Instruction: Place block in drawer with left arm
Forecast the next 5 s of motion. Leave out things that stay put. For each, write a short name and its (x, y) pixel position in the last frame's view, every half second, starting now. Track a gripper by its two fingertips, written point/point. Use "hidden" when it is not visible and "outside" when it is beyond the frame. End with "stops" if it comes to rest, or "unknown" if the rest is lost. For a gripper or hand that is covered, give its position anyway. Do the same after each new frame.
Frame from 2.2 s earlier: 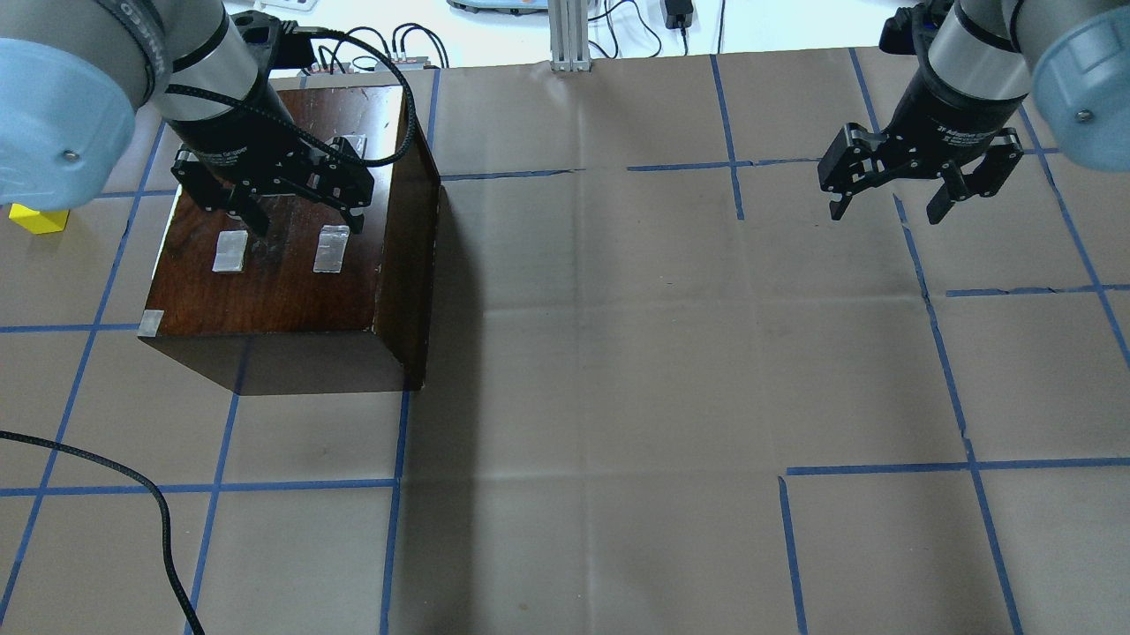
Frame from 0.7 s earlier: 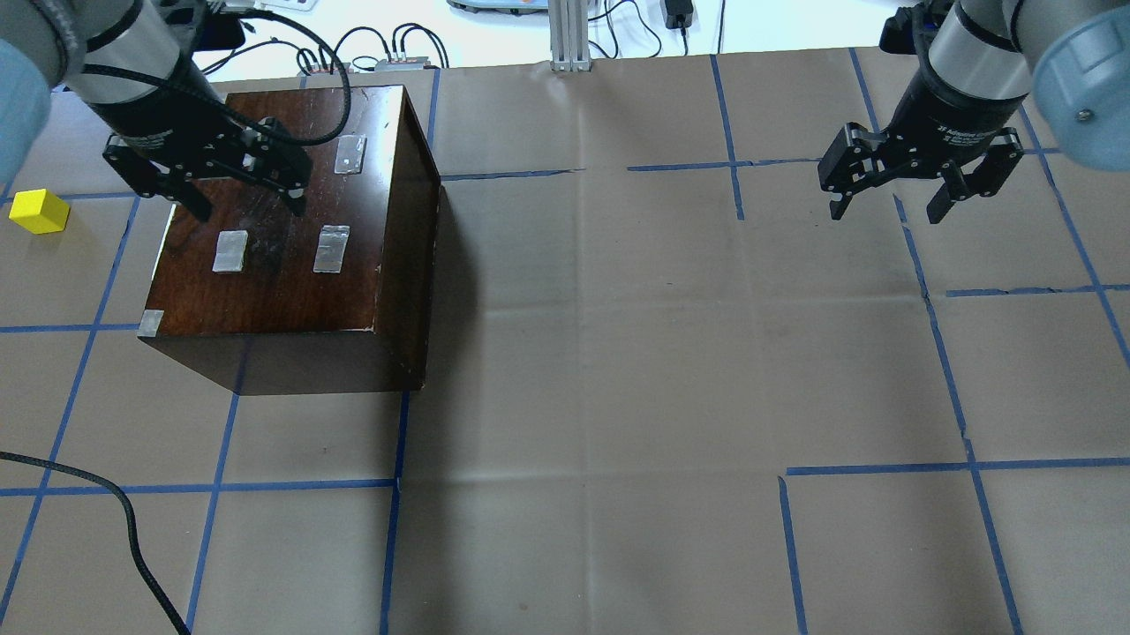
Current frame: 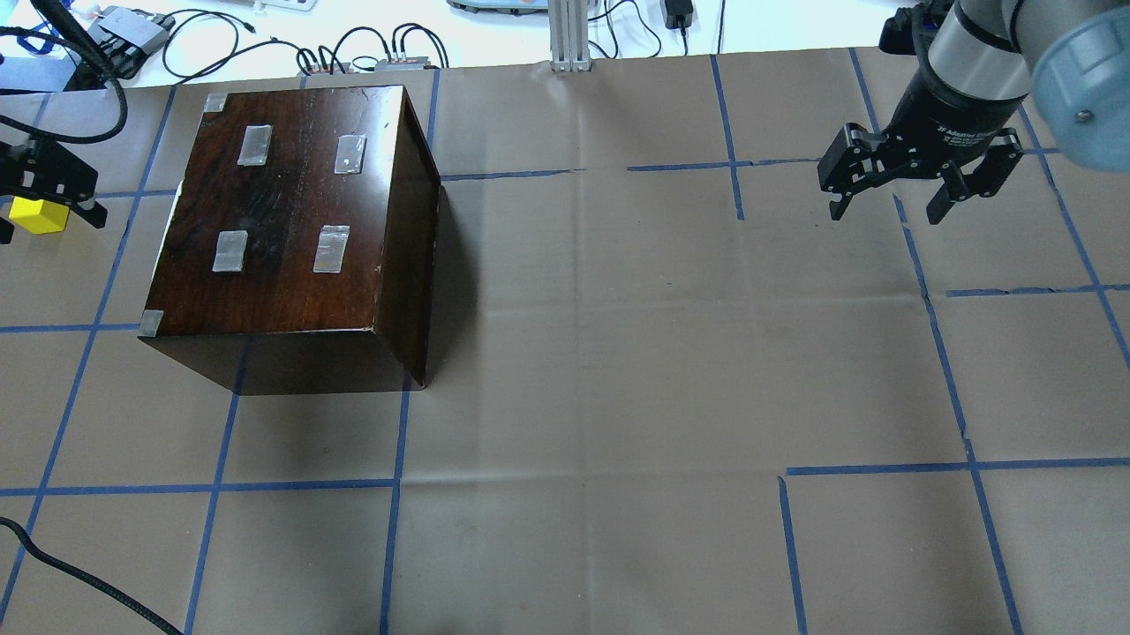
wooden drawer: hidden hidden hidden hidden hidden hidden (247, 235) (242, 235) (232, 235) (217, 236) (198, 237)
robot's left gripper: (19, 237)/(105, 221) (1, 238)/(74, 219) (41, 229)/(100, 215) (83, 238)/(134, 225) (109, 249)/(156, 236) (128, 258)/(172, 244) (136, 260)/(179, 247) (133, 257)/(177, 244) (120, 252)/(166, 241) (93, 252)/(141, 242) (68, 258)/(116, 248)

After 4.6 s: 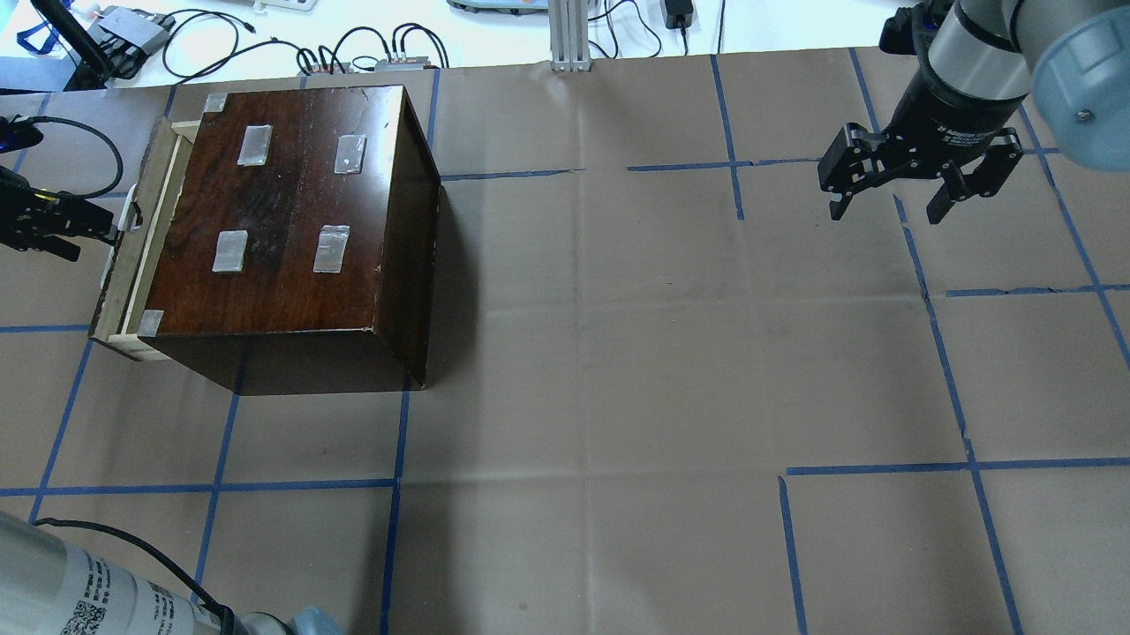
wooden drawer: (208, 236) (194, 238) (175, 239) (160, 240) stops
robot's left gripper: (85, 255)/(132, 244) (63, 259)/(111, 249) (44, 253)/(93, 244) (23, 258)/(73, 249) outside/(48, 235) outside outside outside outside outside/(28, 192) (12, 200)/(62, 196)

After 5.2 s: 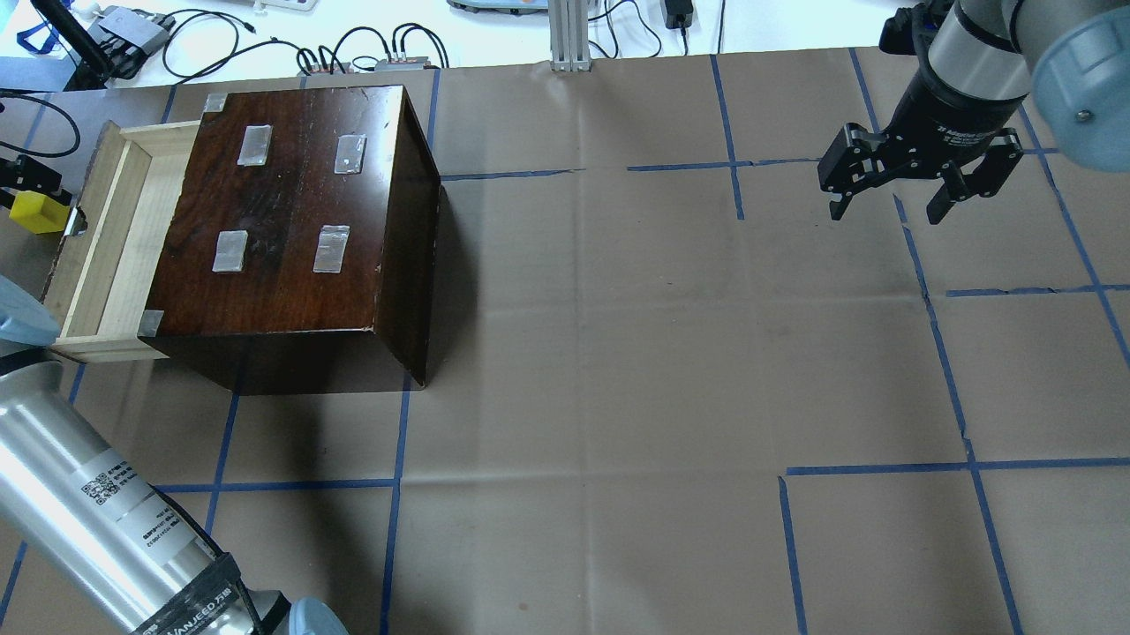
yellow block: (39, 212) (39, 212) (39, 212) (27, 204) (5, 191) hidden (0, 183) (43, 203) (102, 211) (123, 222) (133, 231)
robot's left gripper: (20, 205)/(69, 200) (27, 212)/(75, 207) (35, 216)/(68, 213) (24, 210)/(53, 208) outside/(27, 193) outside outside (29, 212)/(70, 202) (96, 217)/(136, 209) (123, 235)/(161, 227) (120, 232)/(159, 225)

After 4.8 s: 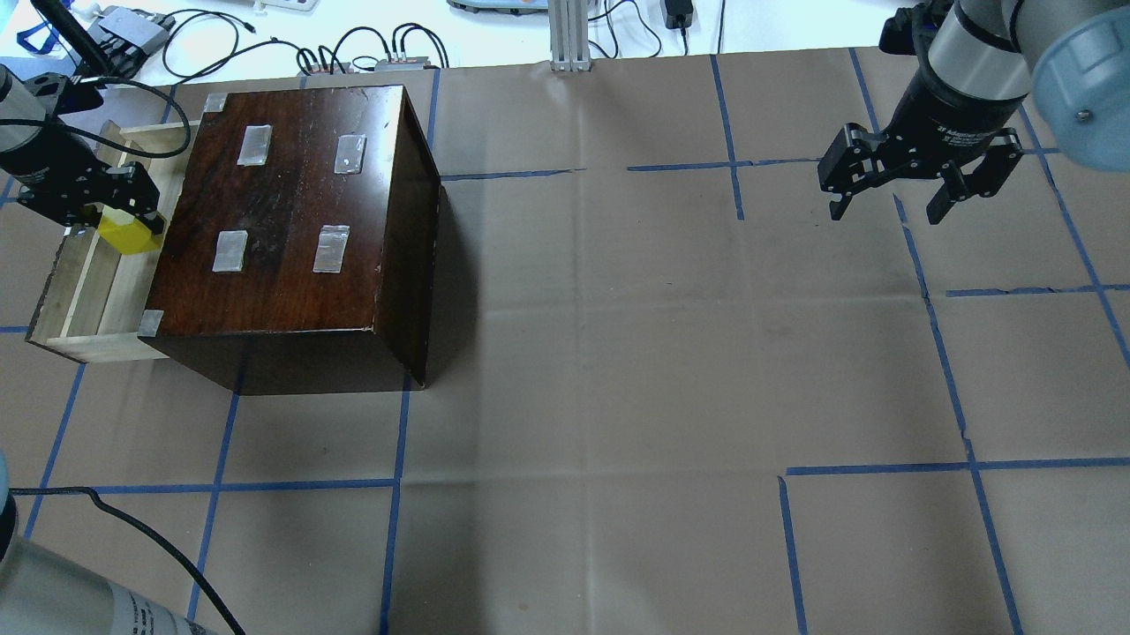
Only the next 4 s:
robot's left gripper: (124, 236)/(162, 228) (87, 219)/(151, 208) (57, 204)/(130, 193) (54, 196)/(134, 181) (139, 181)/(225, 163) (252, 195)/(340, 180) (286, 227)/(374, 219) stops

